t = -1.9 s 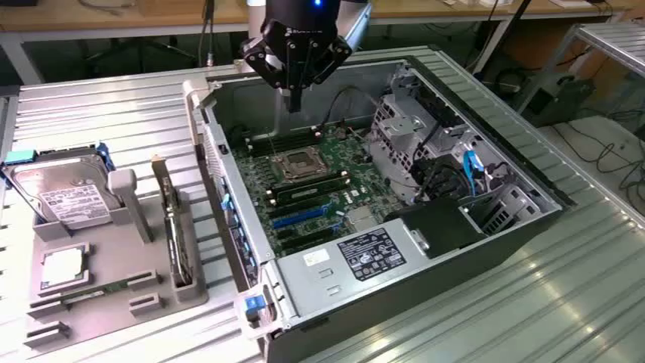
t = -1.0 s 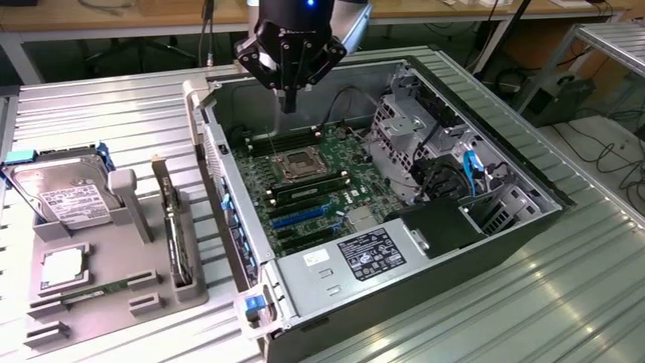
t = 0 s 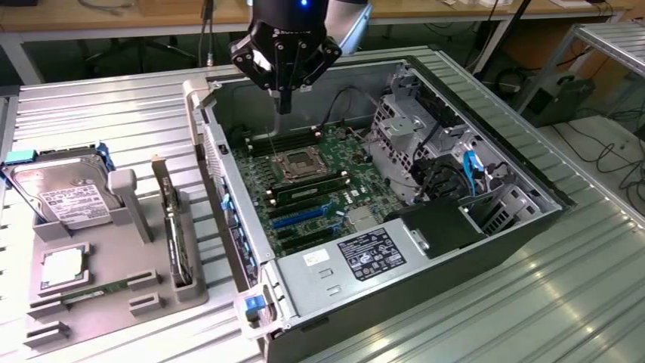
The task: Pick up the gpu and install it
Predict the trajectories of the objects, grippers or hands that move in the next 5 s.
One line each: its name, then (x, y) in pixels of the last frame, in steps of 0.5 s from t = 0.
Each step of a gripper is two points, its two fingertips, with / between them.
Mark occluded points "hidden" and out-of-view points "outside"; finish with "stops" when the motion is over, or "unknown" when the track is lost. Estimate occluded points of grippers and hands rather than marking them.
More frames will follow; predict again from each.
black robot gripper: (282, 113)/(287, 113) (279, 114)/(285, 114) (276, 114)/(282, 114) (274, 114)/(280, 114) (272, 115)/(278, 115) (271, 115)/(277, 115) (268, 116)/(274, 115) (266, 116)/(272, 116) (264, 116)/(270, 116) stops

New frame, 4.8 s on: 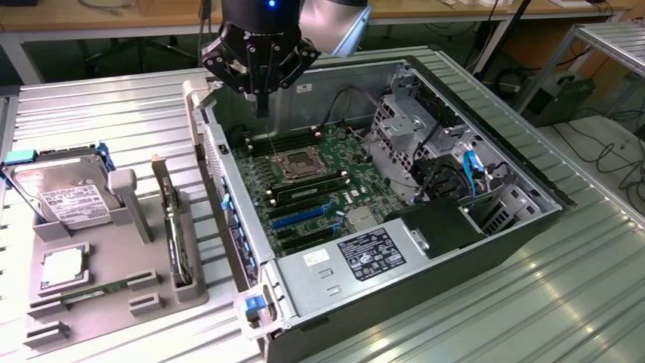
black robot gripper: (260, 117)/(266, 117) (257, 118)/(263, 117) (254, 118)/(260, 117) (252, 119)/(258, 118) (250, 119)/(256, 118) (247, 119)/(253, 119) (245, 119)/(251, 119) (243, 120)/(249, 119) (241, 120)/(247, 120) stops

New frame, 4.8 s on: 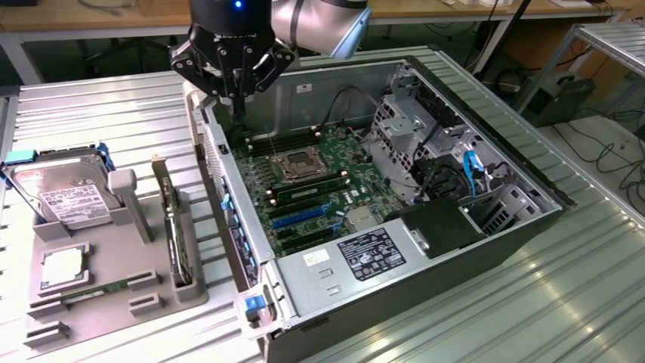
black robot gripper: (237, 121)/(243, 120) (234, 121)/(241, 120) (232, 122)/(239, 121) (230, 122)/(236, 121) (227, 123)/(234, 122) (225, 123)/(232, 122) (223, 124)/(230, 123) (221, 124)/(229, 123) (220, 124)/(227, 123) (218, 124)/(224, 124) (215, 125)/(221, 124)

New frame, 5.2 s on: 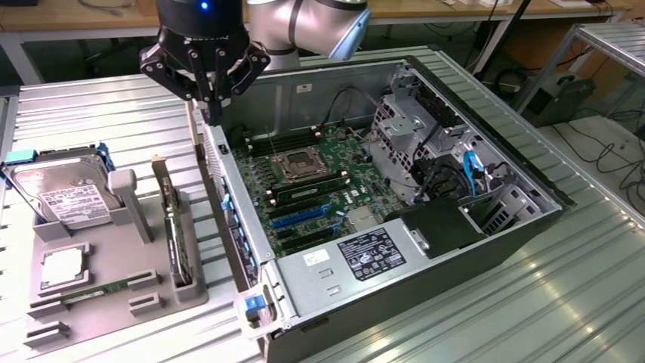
black robot gripper: (214, 125)/(220, 124) (211, 126)/(218, 125) (208, 126)/(215, 125) (205, 127)/(212, 126) (203, 127)/(210, 126) (200, 127)/(207, 127) (198, 128)/(205, 127) (196, 128)/(203, 127) (194, 128)/(201, 127) stops

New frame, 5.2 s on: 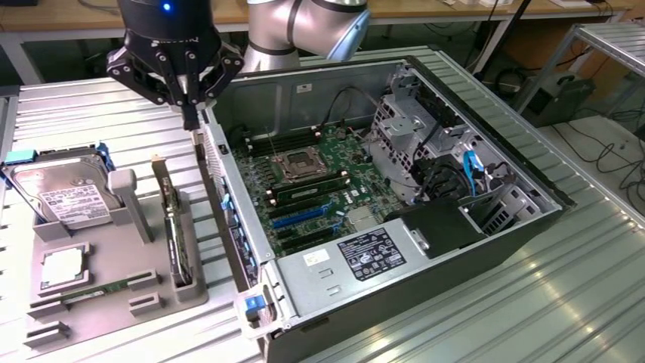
black robot gripper: (188, 129)/(195, 129) (186, 130)/(193, 129) (184, 130)/(191, 129) (181, 131)/(189, 130) (179, 131)/(187, 130) (177, 132)/(185, 131) (175, 132)/(183, 131) (172, 133)/(180, 132) (170, 133)/(178, 132) stops

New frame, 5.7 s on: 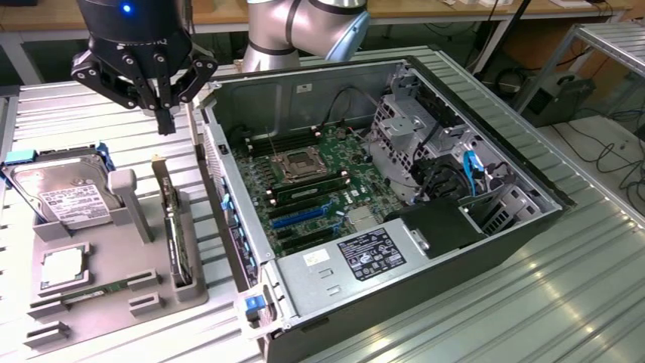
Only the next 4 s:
black robot gripper: (163, 134)/(171, 133) (163, 134)/(171, 133) (163, 135)/(171, 134) (163, 136)/(171, 135) (163, 140)/(172, 139) (164, 142)/(173, 141) (165, 145)/(174, 144) (166, 148)/(175, 147) (167, 151)/(176, 151)

